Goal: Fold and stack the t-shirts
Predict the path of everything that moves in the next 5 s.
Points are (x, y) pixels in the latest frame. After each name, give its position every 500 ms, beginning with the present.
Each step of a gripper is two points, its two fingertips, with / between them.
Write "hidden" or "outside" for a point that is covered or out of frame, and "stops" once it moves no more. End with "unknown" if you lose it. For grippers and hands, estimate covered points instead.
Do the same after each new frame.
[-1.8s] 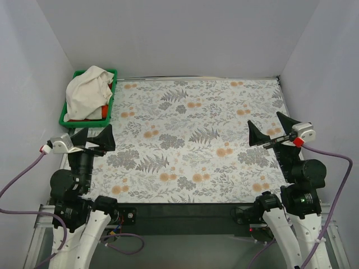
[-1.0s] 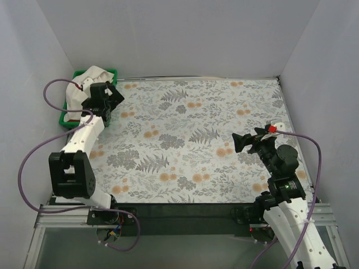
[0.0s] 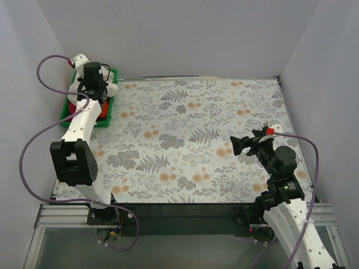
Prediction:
cream t-shirt: (91, 87) (165, 91) (198, 117) (204, 150) (204, 150) (204, 150) (203, 149) (202, 148) (202, 137) (201, 119) (195, 92)
robot's left gripper: (94, 84)/(96, 83) (162, 62)/(164, 62) (169, 83)/(172, 84) (147, 132)/(165, 130) (166, 151)/(182, 151) (170, 148)/(185, 148) (173, 151)/(175, 151) (152, 137)/(153, 137) (135, 139)/(137, 139) (129, 121)/(131, 120) (120, 76)/(122, 75)
robot's right gripper: (231, 136)/(251, 130) (233, 132)/(253, 127) (232, 130)/(252, 125) (222, 142)/(236, 139) (223, 153)/(234, 152) (230, 149)/(239, 149) (231, 148)/(233, 149) (236, 141)/(237, 141) (248, 91)/(249, 91) (264, 67)/(265, 67) (279, 50)/(280, 50)

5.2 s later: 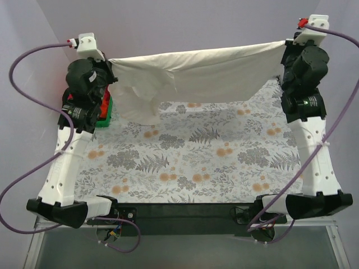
cream t-shirt: (191, 80) (192, 96) (191, 143) (190, 153) (190, 145) (190, 145) (190, 145) (190, 145) (190, 145) (189, 143) (188, 137)
robot's left gripper: (108, 62)/(110, 61) (78, 51)/(81, 51) (133, 102)/(135, 102) (140, 113)/(142, 113) (135, 102)/(149, 102) (147, 120)/(158, 116) (154, 135)/(160, 133) (160, 135)/(161, 134) (161, 121)/(163, 120) (156, 88)/(157, 88) (145, 68)/(147, 67)
robot's right gripper: (298, 40)/(299, 40) (325, 42)/(326, 42) (270, 84)/(271, 84) (260, 107)/(260, 107) (259, 90)/(268, 90) (222, 111)/(231, 110) (221, 138)/(229, 137) (221, 141)/(229, 140) (222, 140)/(231, 139) (245, 109)/(252, 111) (247, 102)/(255, 105)

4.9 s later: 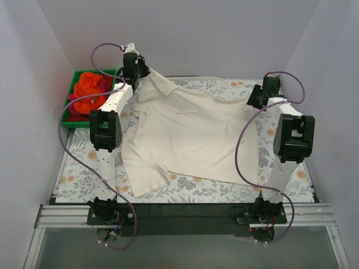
cream t-shirt: (188, 137) (188, 138) (188, 138) (191, 142) (192, 142) (192, 142) (192, 142) (190, 150) (190, 150) (190, 152) (190, 154)
robot's left gripper: (147, 68)/(148, 68) (137, 87)/(150, 81) (139, 134)/(150, 130) (130, 162)/(138, 157) (122, 147)/(135, 139) (108, 125)/(124, 117) (107, 122)/(123, 114) (109, 119)/(125, 111) (122, 117)/(138, 110) (140, 103)/(152, 97) (140, 118)/(151, 113)
robot's right gripper: (248, 103)/(256, 106) (239, 115)/(245, 116) (236, 129)/(242, 130) (246, 142)/(253, 145) (207, 141)/(214, 140) (154, 170)/(156, 166) (146, 185)/(146, 180) (150, 205)/(149, 200) (181, 133)/(186, 127) (234, 104)/(241, 103) (236, 115)/(243, 116)

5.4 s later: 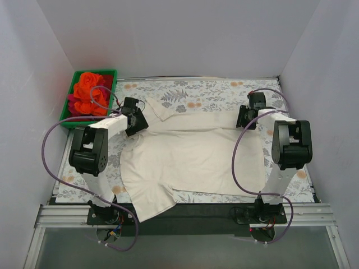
cream t-shirt: (190, 156) (190, 159) (190, 162) stops
robot's left gripper: (135, 133)/(145, 128) (130, 131)/(142, 124) (140, 112)/(149, 107) (143, 109)/(148, 107) (145, 107)/(147, 107) (147, 99)/(148, 98) (147, 108)/(148, 107) (148, 118)/(149, 117) (144, 122)/(156, 114) (144, 103)/(154, 98) (145, 105)/(153, 103)
robot's right gripper: (238, 127)/(245, 128) (240, 128)/(248, 130) (240, 120)/(247, 121) (241, 121)/(248, 122) (245, 121)/(251, 123) (251, 125)/(259, 127) (249, 122)/(257, 125) stops

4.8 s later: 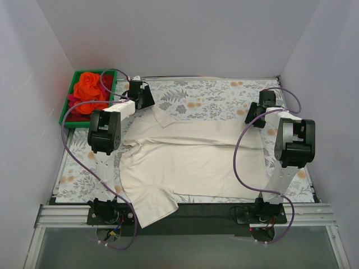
cream t-shirt: (190, 163) (190, 163) (190, 163) (190, 163) (190, 162) (190, 160) (190, 159) (190, 156) (191, 148) (191, 142) (192, 147)
robot's left gripper: (144, 105)/(153, 102) (148, 105)/(154, 105) (151, 105)/(153, 105) (154, 109)/(157, 108) (155, 108)/(157, 108) (151, 94)/(152, 94) (148, 92)/(150, 92) (146, 93)/(147, 92) (139, 81)/(141, 80) (140, 86)/(141, 85) (135, 90)/(136, 89)
robot's right gripper: (247, 123)/(254, 125) (247, 123)/(254, 125) (247, 123)/(254, 125) (247, 123)/(254, 125) (247, 123)/(254, 125) (249, 122)/(257, 124) (250, 120)/(257, 122) (253, 116)/(254, 116) (253, 97)/(254, 97) (253, 96)/(254, 96) (257, 98)/(258, 98)

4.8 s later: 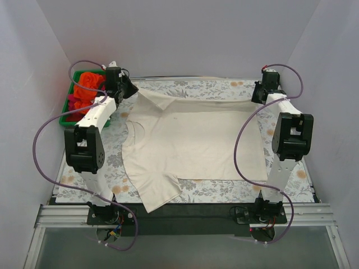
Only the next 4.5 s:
cream t-shirt: (191, 145) (192, 150) (192, 152) (192, 152) (192, 152) (192, 152) (193, 150) stops
robot's left gripper: (136, 90)/(137, 89) (136, 106)/(137, 105) (136, 117)/(137, 116) (139, 133)/(140, 132) (136, 148)/(144, 138) (132, 124)/(143, 115) (133, 119)/(137, 116) (128, 119)/(134, 114) (150, 121)/(166, 120) (163, 139)/(171, 143)
robot's right gripper: (255, 99)/(256, 99) (256, 107)/(257, 107) (256, 111)/(256, 112) (256, 121)/(257, 121) (256, 131)/(262, 133) (244, 121)/(250, 124) (247, 121)/(253, 123) (252, 118)/(258, 121) (219, 114)/(227, 116) (212, 140)/(223, 140)

